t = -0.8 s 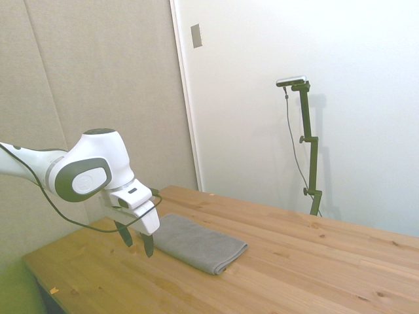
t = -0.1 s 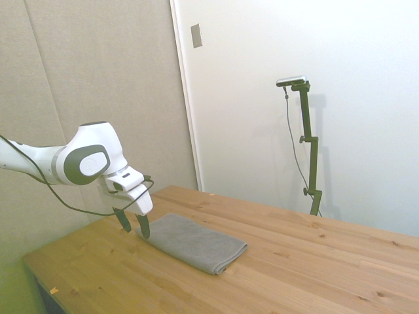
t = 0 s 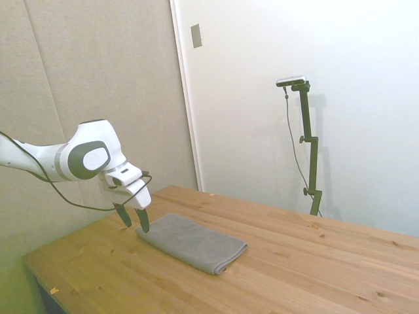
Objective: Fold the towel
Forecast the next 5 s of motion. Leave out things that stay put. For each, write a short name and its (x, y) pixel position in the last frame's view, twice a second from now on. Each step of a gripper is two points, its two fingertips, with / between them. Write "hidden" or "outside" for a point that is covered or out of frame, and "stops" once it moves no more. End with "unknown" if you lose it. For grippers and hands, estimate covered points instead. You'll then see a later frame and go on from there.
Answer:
gray towel: (192, 243) (192, 243) (192, 243) (192, 243) (192, 243) (192, 242) (192, 242) (190, 237) (191, 230) (198, 230) (208, 240)
gripper: (147, 232)/(131, 226) (154, 210)/(143, 209) (155, 215)/(147, 217) (157, 216)/(150, 219) (160, 216)/(153, 220) (166, 218)/(159, 224) (164, 222)/(161, 225) (163, 215)/(161, 216) (171, 200)/(171, 200) (191, 201)/(191, 201) (214, 223)/(214, 223)

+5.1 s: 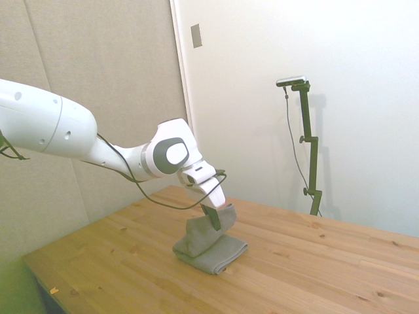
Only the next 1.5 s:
gripper: (217, 226)/(217, 226) (217, 231)/(217, 231) (206, 217)/(196, 213) (169, 245)/(150, 237)

